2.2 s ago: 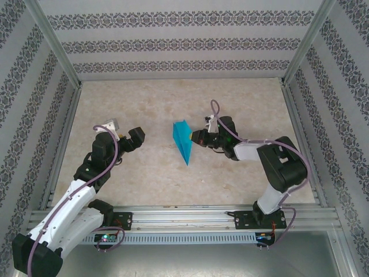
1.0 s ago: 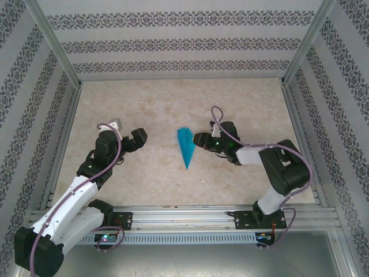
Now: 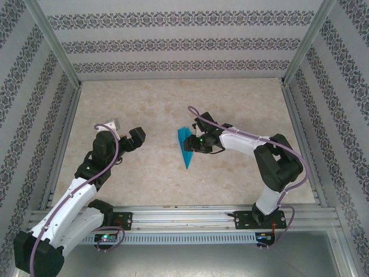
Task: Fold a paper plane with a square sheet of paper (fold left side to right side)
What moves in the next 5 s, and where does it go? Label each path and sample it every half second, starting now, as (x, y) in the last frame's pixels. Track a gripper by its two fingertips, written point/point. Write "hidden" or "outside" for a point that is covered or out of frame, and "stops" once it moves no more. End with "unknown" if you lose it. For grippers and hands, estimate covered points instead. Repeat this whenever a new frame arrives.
blue paper plane: (186, 144) (186, 144) (185, 145) (185, 145) (186, 145) (194, 129) (196, 118) stops
robot's right gripper: (186, 149)/(195, 150) (184, 150)/(191, 151) (183, 152)/(187, 153) (183, 154)/(186, 154) (185, 154)/(186, 153) (198, 136)/(198, 136) (196, 124)/(197, 124) (196, 125)/(196, 125) (197, 127)/(197, 127) (194, 127)/(200, 127) (194, 126)/(200, 126)

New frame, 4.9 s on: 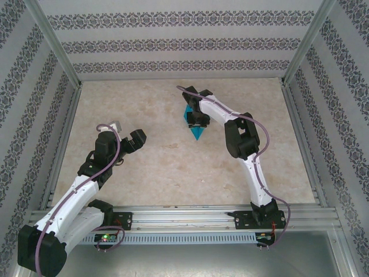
robot's left gripper: (127, 140)/(143, 133) (126, 140)/(142, 133) (126, 140)/(142, 133) (125, 140)/(141, 133) (122, 137)/(139, 130) (122, 136)/(139, 129) (121, 135)/(138, 128) (121, 134)/(138, 127) (120, 134)/(137, 127) (120, 134)/(137, 127) (110, 132)/(129, 126)
robot's right gripper: (194, 127)/(201, 127) (194, 125)/(200, 125) (193, 124)/(202, 124) (191, 128)/(210, 124) (206, 133)/(227, 130) (231, 140)/(253, 141) (251, 144)/(274, 148) (260, 143)/(280, 150) (252, 134)/(271, 138) (242, 130)/(261, 131) (239, 123)/(259, 124)

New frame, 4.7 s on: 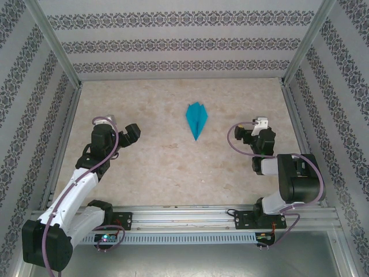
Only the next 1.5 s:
robot's left gripper: (119, 134)/(136, 127) (105, 129)/(125, 123) (104, 131)/(125, 128) (108, 128)/(128, 128)

